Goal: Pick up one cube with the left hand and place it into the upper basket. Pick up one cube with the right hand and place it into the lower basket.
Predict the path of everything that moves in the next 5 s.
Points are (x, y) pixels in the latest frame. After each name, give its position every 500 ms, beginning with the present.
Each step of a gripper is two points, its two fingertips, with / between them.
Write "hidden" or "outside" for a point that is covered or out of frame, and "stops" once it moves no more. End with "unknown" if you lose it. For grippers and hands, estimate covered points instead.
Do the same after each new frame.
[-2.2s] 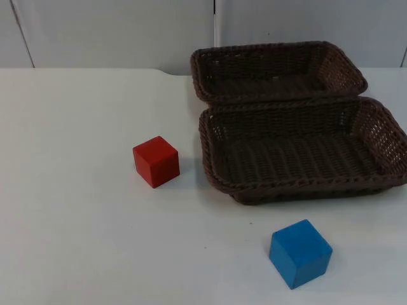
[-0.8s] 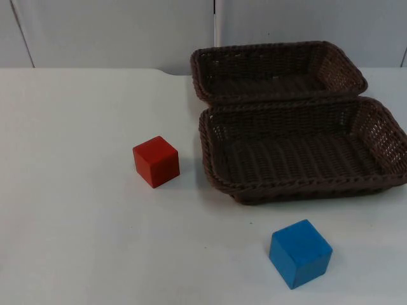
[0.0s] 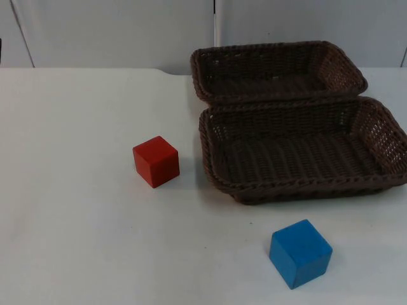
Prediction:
red cube: (156, 161) (156, 161) (156, 161) (156, 161) (156, 161) (156, 161) (157, 159) (158, 157) (141, 83) (143, 75) (146, 68)
robot's left gripper: outside outside/(5, 17) (53, 46)/(110, 62) (89, 84)/(135, 104) (114, 121)/(149, 143) (145, 149)/(177, 175) (146, 162)/(177, 188) (150, 158)/(167, 172) (130, 82)/(154, 94) (133, 57)/(158, 67) (135, 63)/(161, 72)

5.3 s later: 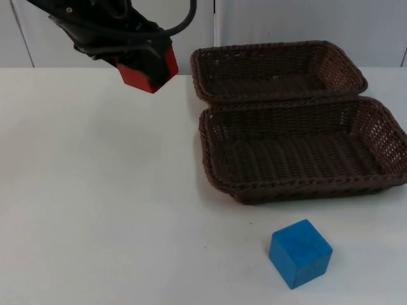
red cube: (148, 64) (165, 40) (206, 36) (252, 44) (247, 56) (246, 66) (248, 80) (252, 80) stops
robot's left gripper: (137, 67)/(163, 75) (155, 46)/(181, 51) (198, 39)/(221, 44) (245, 44)/(266, 50) (238, 65)/(258, 72) (239, 69)/(259, 75) (236, 73)/(263, 81) (242, 33)/(271, 41) outside outside outside

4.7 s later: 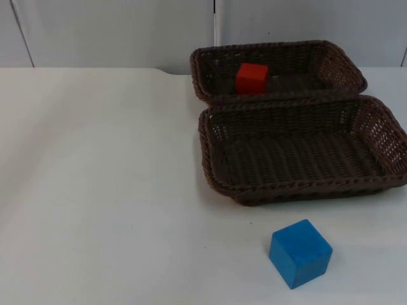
robot's left gripper: outside outside outside (77, 1)/(125, 8) outside outside outside outside outside stops

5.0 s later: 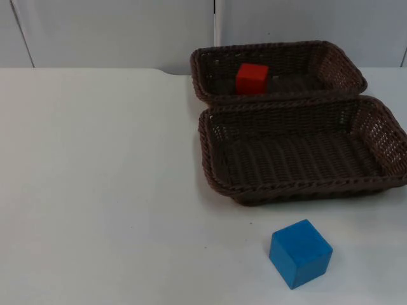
blue cube: (301, 254) (301, 254) (301, 254) (301, 254) (301, 254) (311, 238) (320, 223) (331, 204) (346, 172) (354, 146) (358, 138)
robot's right gripper: outside outside (321, 265)/(388, 236) (296, 278)/(355, 246) (275, 251)/(332, 223) (266, 274)/(318, 245) (290, 274)/(318, 258) (309, 205)/(343, 190) (324, 163)/(360, 149) (324, 164)/(360, 149) (353, 148)/(387, 138)

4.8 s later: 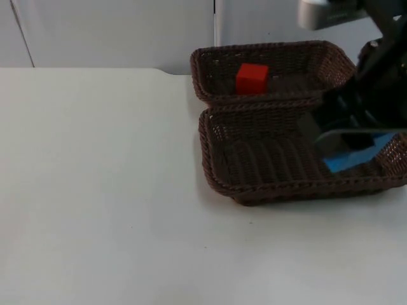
blue cube: (353, 135) (364, 143) (328, 138) (297, 136) (292, 146) (290, 146) stops
robot's right gripper: (325, 147)/(360, 134) (343, 157)/(374, 146) (305, 142)/(333, 133) (279, 149)/(304, 140) (273, 155)/(303, 144) (271, 147)/(311, 133) (298, 60)/(347, 48) (299, 1)/outside outside outside outside

